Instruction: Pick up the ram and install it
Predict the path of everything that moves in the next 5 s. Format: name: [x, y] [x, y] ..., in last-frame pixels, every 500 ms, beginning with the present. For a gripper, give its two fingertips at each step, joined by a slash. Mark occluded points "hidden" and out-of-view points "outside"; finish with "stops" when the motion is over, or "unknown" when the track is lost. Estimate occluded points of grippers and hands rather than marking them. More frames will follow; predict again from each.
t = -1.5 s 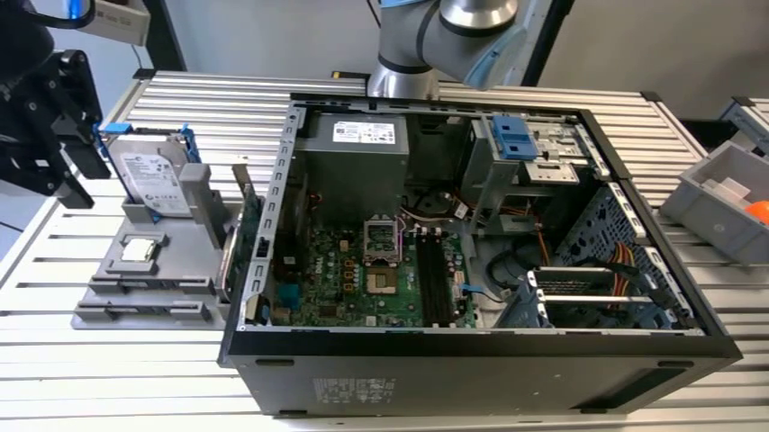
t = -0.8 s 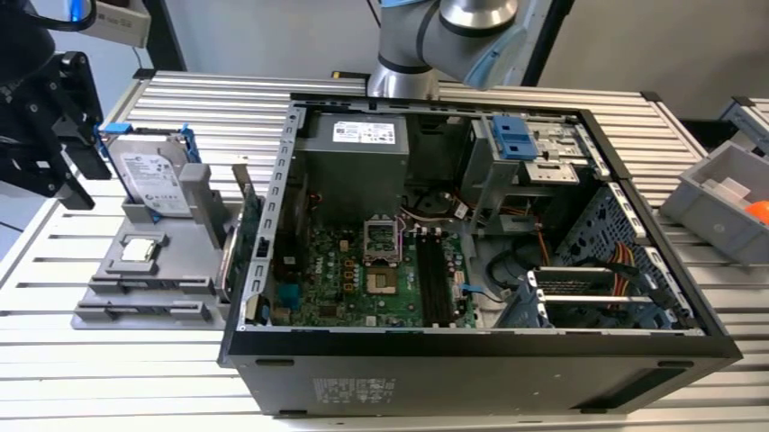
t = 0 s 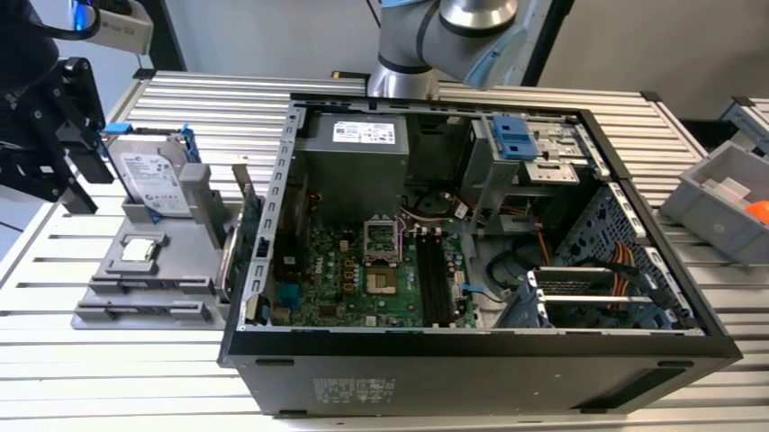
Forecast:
gripper: [106, 151]/[63, 224] [106, 155]/[65, 229] [107, 160]/[66, 234] [108, 164]/[68, 238] [108, 164]/[68, 238] [109, 166]/[70, 240] [111, 169]/[72, 242] [112, 171]/[74, 245] [113, 173]/[76, 247] stops

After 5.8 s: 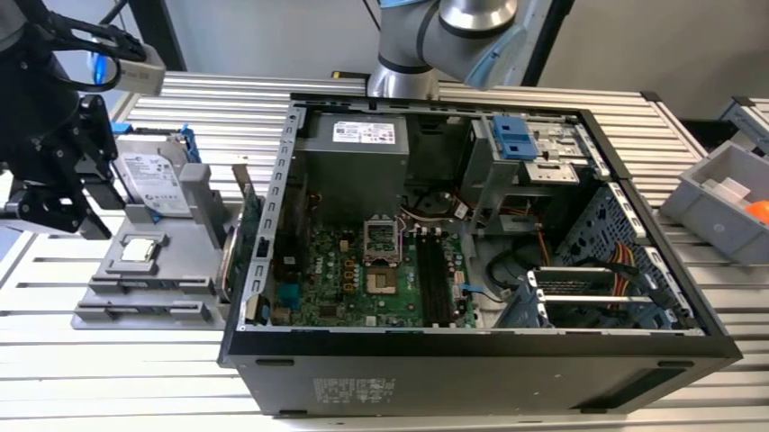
gripper: [117, 179]/[81, 252] [118, 180]/[82, 254] [118, 181]/[83, 254] [119, 183]/[84, 256] [120, 184]/[85, 257] [121, 186]/[86, 259] [122, 189]/[88, 261] [124, 192]/[91, 264] [126, 196]/[93, 268] [128, 200]/[96, 271] [130, 202]/[98, 274]

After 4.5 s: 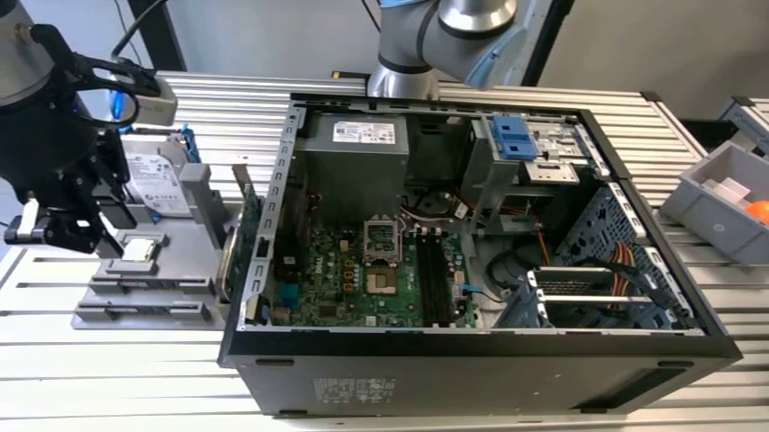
gripper: [128, 200]/[96, 271] [130, 202]/[98, 274] [131, 205]/[100, 276] [133, 208]/[102, 278] [134, 210]/[104, 281] [136, 213]/[106, 283] [138, 215]/[108, 285] [139, 218]/[110, 288] stops

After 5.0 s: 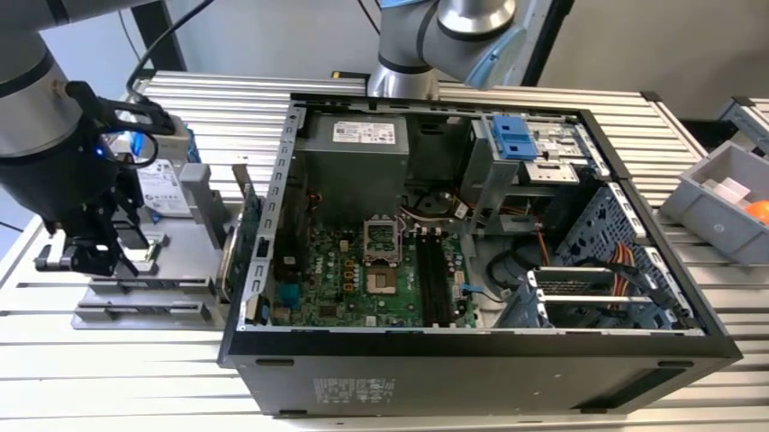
gripper: [141, 222]/[113, 292] [142, 224]/[114, 293] [141, 226]/[114, 295] [139, 227]/[112, 296] [137, 229]/[111, 298] [137, 233]/[112, 303] [138, 236]/[115, 306] [138, 238]/[117, 307] stops

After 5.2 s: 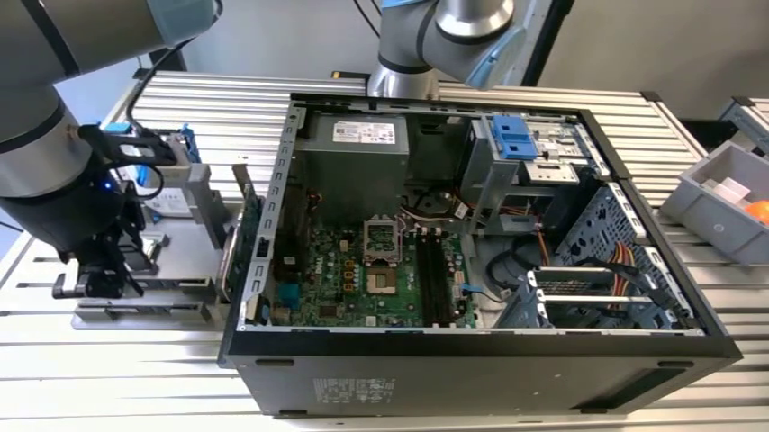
gripper: [143, 244]/[121, 313] [144, 246]/[122, 315] [144, 249]/[122, 317] [143, 250]/[122, 318] [142, 252]/[121, 320] [141, 254]/[120, 322] [142, 257]/[121, 324] [143, 259]/[122, 326] [143, 262]/[122, 329] stops

